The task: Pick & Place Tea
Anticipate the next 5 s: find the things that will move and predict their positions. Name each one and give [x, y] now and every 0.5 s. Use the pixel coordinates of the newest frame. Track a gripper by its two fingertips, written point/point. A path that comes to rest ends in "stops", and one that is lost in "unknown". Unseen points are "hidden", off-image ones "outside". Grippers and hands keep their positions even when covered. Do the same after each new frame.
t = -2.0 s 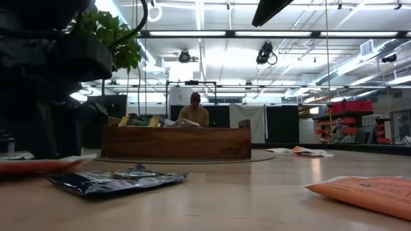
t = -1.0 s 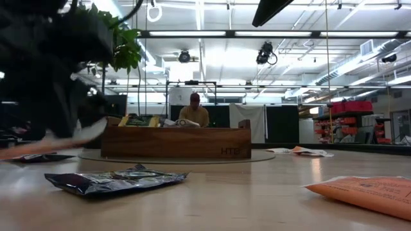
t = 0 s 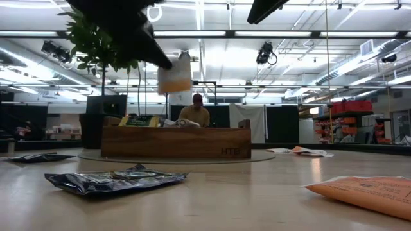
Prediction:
orange and white tea packet: [175, 75] [183, 101] [182, 108] [181, 115] [182, 126] [180, 135] stops
robot's left gripper: [171, 66]/[171, 66] [177, 89]/[177, 89] [176, 100]/[176, 100] [175, 101]/[175, 101] [175, 115]/[175, 117] [175, 108]/[175, 115] [168, 89]/[170, 103] [152, 78]/[154, 90] stops
robot's right gripper: [249, 23]/[254, 23] [250, 23]/[254, 23] [249, 23]/[254, 22] [249, 23]/[254, 22] [249, 23]/[254, 22] [250, 23]/[255, 23] [272, 41]/[274, 36] [309, 69]/[304, 73] [359, 102]/[315, 105] outside/[333, 140] outside/[352, 172]

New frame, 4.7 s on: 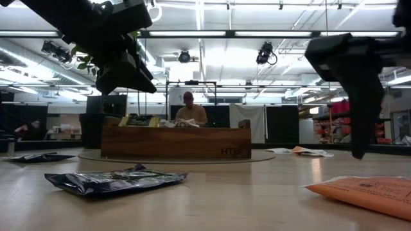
orange and white tea packet: [371, 194] [369, 194] [353, 186] [296, 141] [246, 83] [226, 67] [212, 63] [200, 59] [200, 58] [200, 57] [192, 55]
robot's left gripper: [152, 79]/[154, 90] [152, 80]/[154, 92] [152, 80]/[155, 91] [152, 80]/[154, 91] [152, 73]/[150, 85] [184, 24]/[184, 34] [201, 31]/[198, 36] [206, 43]/[205, 46] [206, 44]/[205, 46] [205, 45]/[205, 45] [195, 42]/[195, 42]
robot's right gripper: outside/[346, 156] outside/[366, 178] outside/[404, 194] [317, 120]/[317, 120] [256, 49]/[256, 49] [233, 47]/[233, 47] [221, 49]/[221, 49] [205, 28]/[205, 28] [211, 31]/[211, 31] [211, 30]/[210, 31] [240, 26]/[239, 26]

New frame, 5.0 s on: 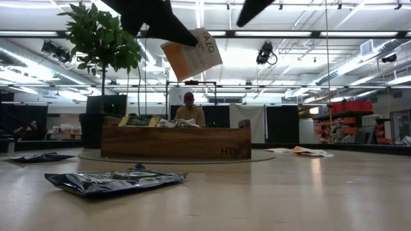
orange and white tea packet: [192, 55] [195, 44] [183, 21] [182, 18] [182, 20] [191, 53] [186, 90] [184, 104] [183, 108] [185, 117] [183, 122]
robot's left gripper: [195, 42]/[195, 42] [194, 29]/[194, 29] [179, 5]/[179, 5] [178, 0]/[178, 0] [172, 5]/[172, 5] [144, 12]/[146, 12] [134, 13]/[138, 14] [135, 18]/[140, 20] stops
robot's right gripper: [240, 26]/[239, 26] [232, 23]/[231, 24] [202, 6]/[202, 13] [196, 7]/[196, 9] [197, 12]/[197, 12] [202, 46]/[202, 46] [197, 81]/[197, 81] [194, 93]/[194, 93] [192, 99]/[192, 99] [194, 108]/[194, 108] [190, 106]/[192, 107]

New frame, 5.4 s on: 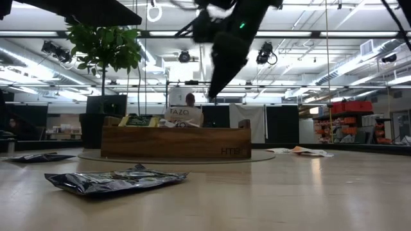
orange and white tea packet: [311, 151] [311, 151] [311, 151] [311, 151] [309, 151] [296, 137] [266, 104] [232, 64] hidden hidden hidden
robot's left gripper: [135, 19]/[140, 21] [134, 20]/[140, 21] [134, 20]/[140, 21] [134, 20]/[140, 21] [136, 21]/[141, 22] [135, 21]/[141, 22] [146, 7]/[149, 11] outside outside outside outside
robot's right gripper: [211, 96]/[212, 96] [304, 104]/[307, 103] [323, 147]/[330, 145] [321, 155]/[327, 153] [324, 157]/[327, 156] [317, 149]/[317, 149] [269, 98]/[269, 98] [235, 53]/[235, 53] outside outside outside

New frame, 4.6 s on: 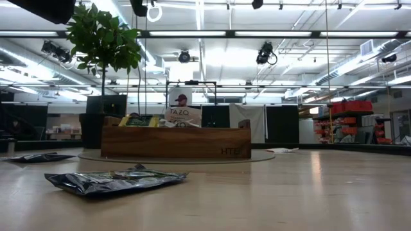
orange and white tea packet: hidden hidden hidden hidden hidden hidden hidden [167, 9] [172, 28] [173, 36] [174, 38]
robot's left gripper: outside outside outside outside outside outside outside [151, 19]/[151, 19] [158, 30]/[158, 30] [156, 39]/[156, 39] [157, 37]/[157, 37]
robot's right gripper: outside outside outside outside outside outside outside outside outside [169, 10]/[172, 15] [167, 14]/[170, 21]

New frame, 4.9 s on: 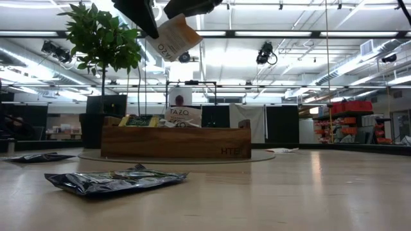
robot's left gripper: [157, 37]/[157, 37] [157, 37]/[157, 37] [157, 37]/[157, 37] [152, 38]/[152, 38] [151, 39]/[151, 39] [153, 39]/[151, 39] [146, 22]/[146, 23] outside [147, 2]/[150, 2] outside outside
robot's right gripper: [167, 14]/[170, 19] [165, 20]/[167, 27] [163, 31]/[165, 35] [164, 31]/[165, 35] [166, 34]/[166, 35] [175, 32]/[175, 32] [206, 35]/[206, 35] outside outside outside outside

